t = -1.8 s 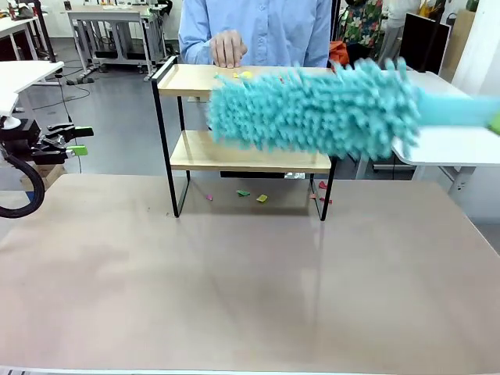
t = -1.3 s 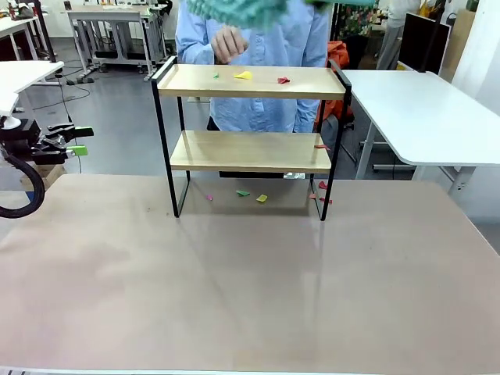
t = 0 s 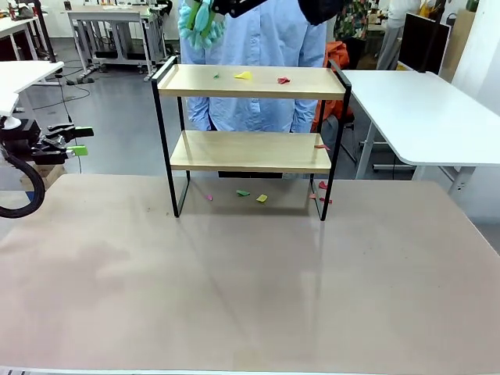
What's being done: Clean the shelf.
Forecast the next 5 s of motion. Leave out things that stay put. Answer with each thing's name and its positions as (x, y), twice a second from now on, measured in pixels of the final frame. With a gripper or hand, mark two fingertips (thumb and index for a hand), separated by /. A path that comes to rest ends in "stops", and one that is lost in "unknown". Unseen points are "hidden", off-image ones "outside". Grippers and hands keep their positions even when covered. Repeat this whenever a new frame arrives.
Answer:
teal microfiber duster: (202, 21) (181, 41) (169, 54) (170, 61) (174, 66) (204, 71) (255, 72) (310, 72) (343, 72) (343, 63) (294, 57)
crumpled yellow paper scrap: (244, 76) (244, 76) (244, 76) (244, 76) (244, 76) (248, 76) (273, 95) (310, 127) (328, 161) (321, 191) (321, 191)
crumpled red paper scrap: (284, 80) (284, 80) (284, 80) (284, 80) (284, 80) (284, 80) (301, 107) (330, 152) (345, 183) (341, 191) (341, 191)
thin red paper scrap: (322, 147) (322, 147) (322, 147) (322, 147) (322, 147) (322, 147) (322, 147) (323, 147) (318, 159) (308, 182) (308, 182)
robot's right gripper: (200, 33)/(192, 28) (176, 59)/(169, 56) (155, 76)/(148, 74) (168, 87)/(162, 85) (170, 91)/(163, 89) (197, 96)/(190, 94) (266, 104)/(260, 102) (319, 110)/(313, 109) (349, 97)/(342, 96) (344, 93)/(337, 92) (323, 65)/(316, 64)

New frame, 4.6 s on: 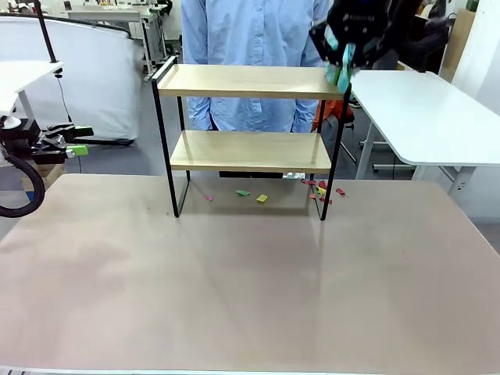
teal microfiber duster: (342, 53) (282, 57) (242, 88) (300, 181) (358, 233) (361, 237) (362, 239) (362, 239) (362, 239) (353, 241) (330, 245)
hand on the right: outside outside outside outside outside outside outside (268, 160)/(270, 173) (261, 173)/(262, 185) (265, 168)/(267, 178) (276, 153)/(280, 161)
robot's right gripper: (342, 81)/(335, 80) (317, 70)/(310, 70) (316, 128)/(313, 131) (374, 199)/(373, 205) (441, 234)/(441, 239) stops

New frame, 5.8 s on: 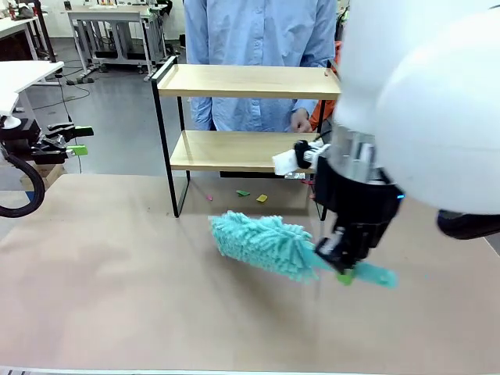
teal microfiber duster: (292, 251) (249, 231) (245, 230) (224, 221) (208, 214) (194, 206) (193, 203) (195, 206) (209, 205) (223, 203) (269, 203)
robot's right gripper: (355, 277)/(350, 282) (287, 266)/(280, 268) (294, 269)/(287, 271) (255, 262)/(248, 264) (224, 251)/(217, 252) (192, 240)/(186, 240) (190, 237)/(184, 237) (192, 241)/(186, 241) (196, 240)/(190, 241) (227, 237)/(222, 237) (274, 237)/(269, 236)

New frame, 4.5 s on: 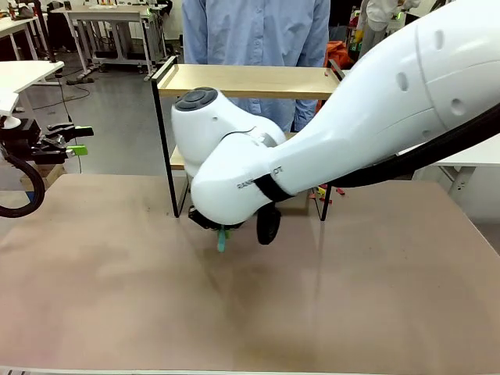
teal microfiber duster: (223, 203) (269, 203) (287, 202) (298, 200) (306, 200) (302, 202) (329, 214) (364, 222) (380, 221) stops
triangular red paper scrap: (323, 185) hidden hidden hidden hidden hidden (334, 188) stops
robot's right gripper: (227, 237)/(222, 237) (274, 237)/(269, 236) (317, 240)/(311, 240) (324, 239)/(319, 239) (322, 229)/(316, 229) (330, 229)/(324, 231) (380, 232)/(376, 235) (454, 232)/(452, 236) (479, 234)/(477, 239) stops

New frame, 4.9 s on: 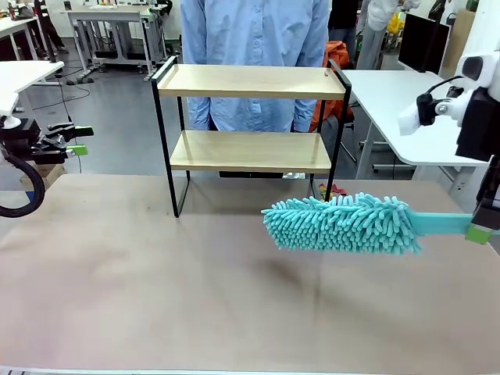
teal microfiber duster: (380, 223) (380, 223) (361, 204) (323, 183) (316, 179) (325, 185) stops
robot's left gripper: (86, 151)/(92, 132) (86, 151)/(92, 132) (71, 142)/(78, 123) (69, 133)/(76, 114) (97, 160)/(98, 137) (102, 158)/(105, 135) (134, 166)/(143, 140) (180, 189)/(193, 161) (211, 201)/(214, 175) (230, 205)/(232, 179) (255, 207)/(255, 187)
robot's right gripper: (478, 235)/(476, 240) (478, 235)/(476, 240) (458, 220)/(456, 225) (408, 189)/(410, 193) (403, 189)/(406, 193) (408, 190)/(411, 194) stops

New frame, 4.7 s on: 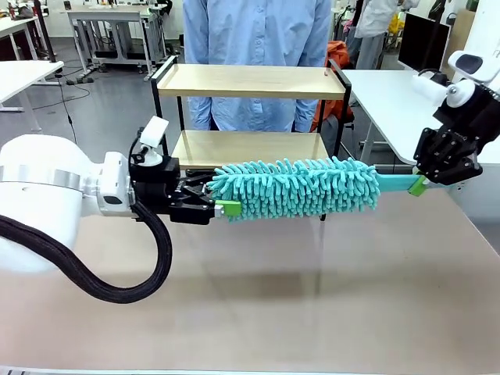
teal microfiber duster: (324, 187) (324, 187) (325, 186) (325, 186) (326, 187) (326, 189) (326, 187) (324, 184) (268, 106) (165, 48) (69, 49)
robot's left gripper: (241, 208)/(242, 183) (261, 196)/(261, 190) (263, 193)/(263, 192) (263, 195)/(262, 190) (262, 195)/(262, 190) (262, 196)/(262, 191) (263, 196)/(262, 191) (262, 194)/(262, 190) (216, 104)/(215, 102) (121, 42)/(118, 41) (23, 54)/(16, 54)
robot's right gripper: (408, 190)/(411, 194) (408, 190)/(411, 194) (408, 190)/(411, 194) (408, 191)/(411, 195) (406, 174)/(427, 198) (448, 119)/(469, 133) outside outside stops

